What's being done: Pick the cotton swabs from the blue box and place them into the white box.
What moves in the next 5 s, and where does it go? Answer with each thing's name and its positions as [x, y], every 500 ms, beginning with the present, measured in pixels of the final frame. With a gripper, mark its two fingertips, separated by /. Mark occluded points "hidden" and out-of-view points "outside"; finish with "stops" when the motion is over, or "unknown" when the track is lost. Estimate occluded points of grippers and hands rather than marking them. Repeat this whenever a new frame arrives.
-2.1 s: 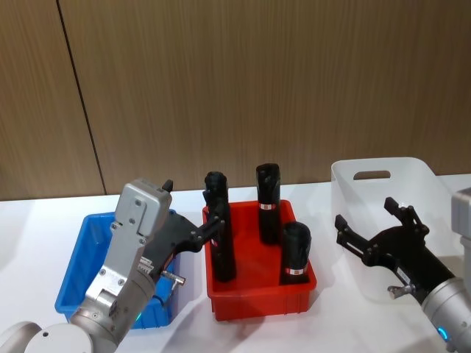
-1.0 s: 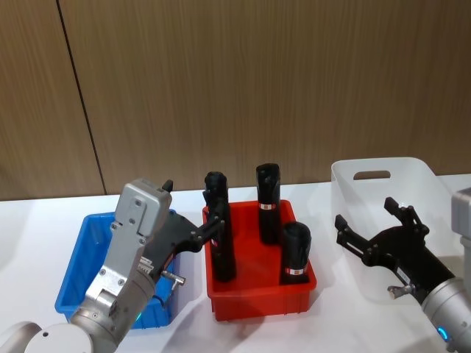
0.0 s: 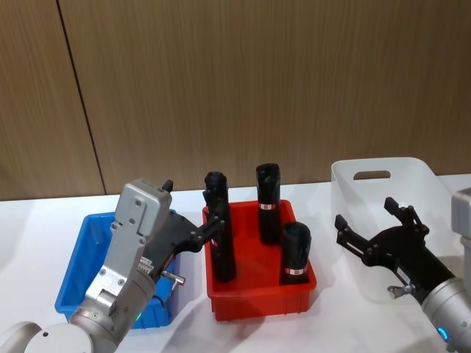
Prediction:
robot's left gripper: [169, 188]/[217, 210] [169, 188]/[217, 210] [169, 187]/[216, 209] [156, 191]/[203, 213] [136, 201]/[183, 220] [104, 218]/[152, 229] [80, 241]/[128, 243] [75, 257]/[121, 255] [81, 261]/[124, 259] [91, 262]/[133, 263] [105, 264]/[145, 268]

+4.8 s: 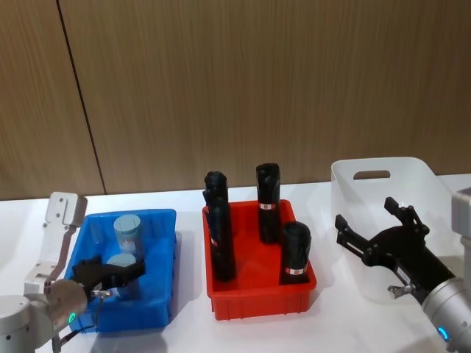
cotton swab jar with blue lid: [124, 278] [125, 278] [130, 277] [125, 263] [128, 240] [145, 208] [167, 186] [199, 188] [227, 191] [241, 196] [251, 200]
robot's left gripper: [100, 263]/[140, 266] [112, 266]/[149, 271] [120, 268]/[146, 272] [112, 259]/[139, 264] [109, 225]/[136, 231] [126, 190]/[154, 197] [153, 171]/[178, 180] [188, 170]/[209, 182] [220, 172]/[237, 186] [241, 176]/[255, 192] [249, 179]/[262, 197]

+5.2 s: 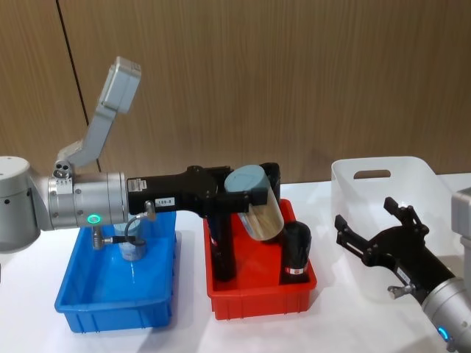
robot's right gripper: [338, 217]/[385, 200] [333, 218]/[378, 195] [326, 227]/[365, 195] [319, 240]/[348, 199] [319, 236]/[340, 195] [312, 234]/[326, 194] [296, 238]/[305, 198] [281, 237]/[287, 197] [270, 232]/[276, 193] [262, 232]/[268, 193] [257, 231]/[262, 193]

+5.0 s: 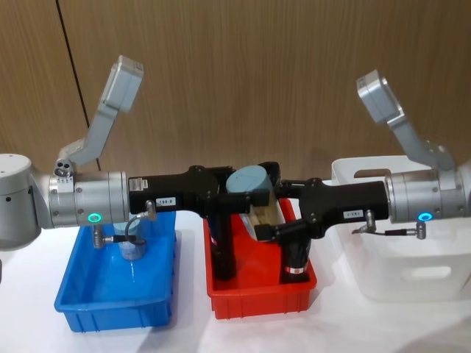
cotton swab jar with blue lid: [256, 203] [255, 202] [253, 200] [252, 198] [255, 197] [265, 196] [281, 196] [304, 191] [327, 186] [349, 181] [370, 177]
robot's right gripper: [257, 231]/[262, 193] [253, 223]/[257, 199] [252, 221]/[256, 197] [250, 219]/[254, 194] [251, 217]/[255, 193] [262, 216]/[266, 192] [276, 219]/[281, 196] [296, 216]/[301, 194] [320, 206]/[329, 186] [340, 192]/[354, 176] [359, 186]/[378, 174]

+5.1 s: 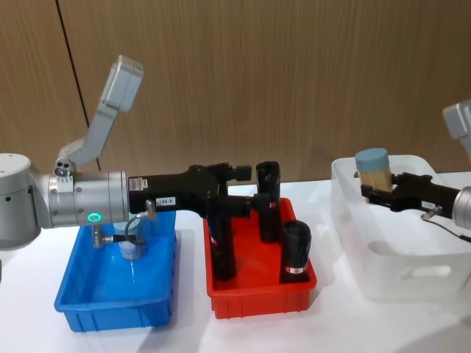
cotton swab jar with blue lid: [375, 176] [394, 192] [389, 206] [384, 219] stops
robot's left gripper: [249, 176]/[266, 204] [249, 176]/[266, 204] [249, 176]/[266, 204] [249, 176]/[266, 204] [249, 176]/[266, 204] [249, 176]/[266, 204] [249, 176]/[266, 204] [248, 178]/[267, 206] [240, 185]/[266, 214] [229, 189]/[260, 218] [216, 190]/[252, 218]
robot's right gripper: [363, 187]/[382, 175] [382, 201]/[403, 194] [382, 209]/[415, 200] [382, 207]/[415, 197] [381, 195]/[415, 184] [383, 175]/[418, 163] [383, 167]/[420, 155] [379, 170]/[416, 157] [361, 185]/[400, 170] [347, 199]/[387, 183] [339, 210]/[383, 193]

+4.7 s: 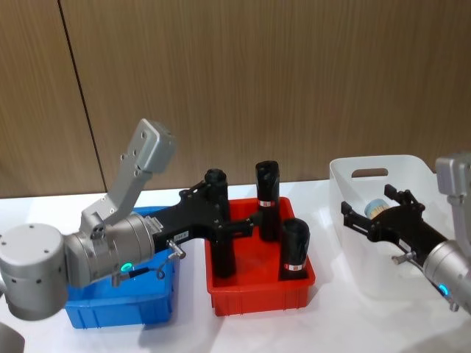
robot's left gripper: [224, 190]/[257, 219] [210, 189]/[248, 217] [195, 188]/[237, 215] [176, 188]/[223, 211] [170, 188]/[218, 210] stops
robot's right gripper: [343, 204]/[384, 187] [338, 213]/[383, 196] [339, 217]/[386, 200] [338, 217]/[386, 200] [338, 217]/[386, 200] [337, 218]/[384, 201] [324, 229]/[367, 209] [307, 245]/[344, 223] [296, 249]/[329, 228] [294, 246]/[326, 227] [294, 240]/[326, 222]

